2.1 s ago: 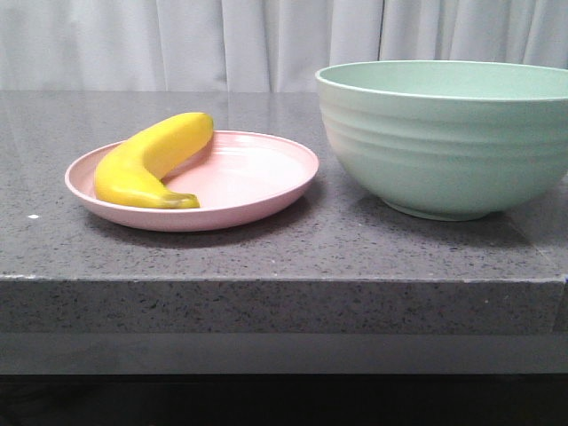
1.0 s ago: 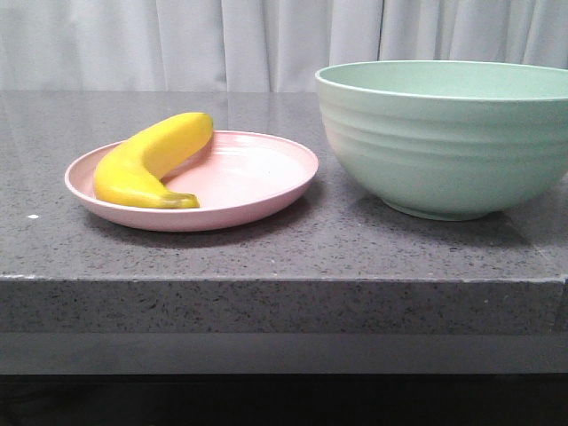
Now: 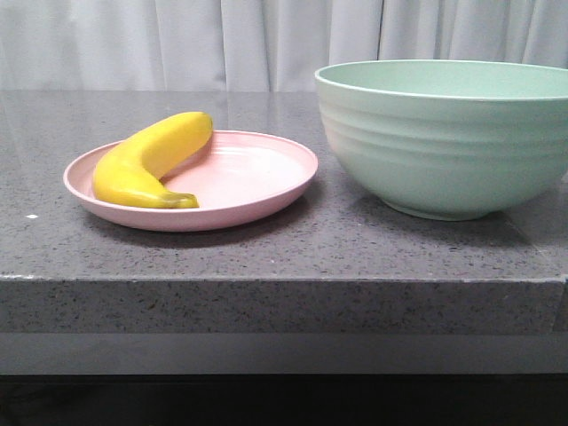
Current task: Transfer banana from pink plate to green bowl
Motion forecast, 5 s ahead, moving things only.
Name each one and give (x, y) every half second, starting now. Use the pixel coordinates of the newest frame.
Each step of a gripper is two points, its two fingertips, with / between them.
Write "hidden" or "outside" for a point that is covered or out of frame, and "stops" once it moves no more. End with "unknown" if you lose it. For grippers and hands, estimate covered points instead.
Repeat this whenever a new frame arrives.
yellow banana: (151, 159) (151, 159) (151, 159) (151, 159) (153, 160) (168, 139) hidden hidden hidden hidden (413, 38)
robot's left gripper: outside outside outside (73, 115)/(141, 117) (103, 180)/(167, 183) (141, 156)/(172, 156) (173, 11)/(204, 6) outside outside outside outside

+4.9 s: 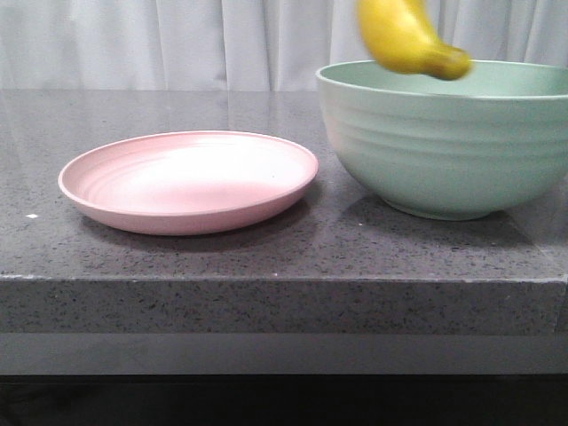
yellow banana: (404, 22) (446, 93) (414, 96) (423, 106) stops
robot's right gripper: outside (437, 7)/(466, 20) outside outside outside outside outside outside outside outside outside

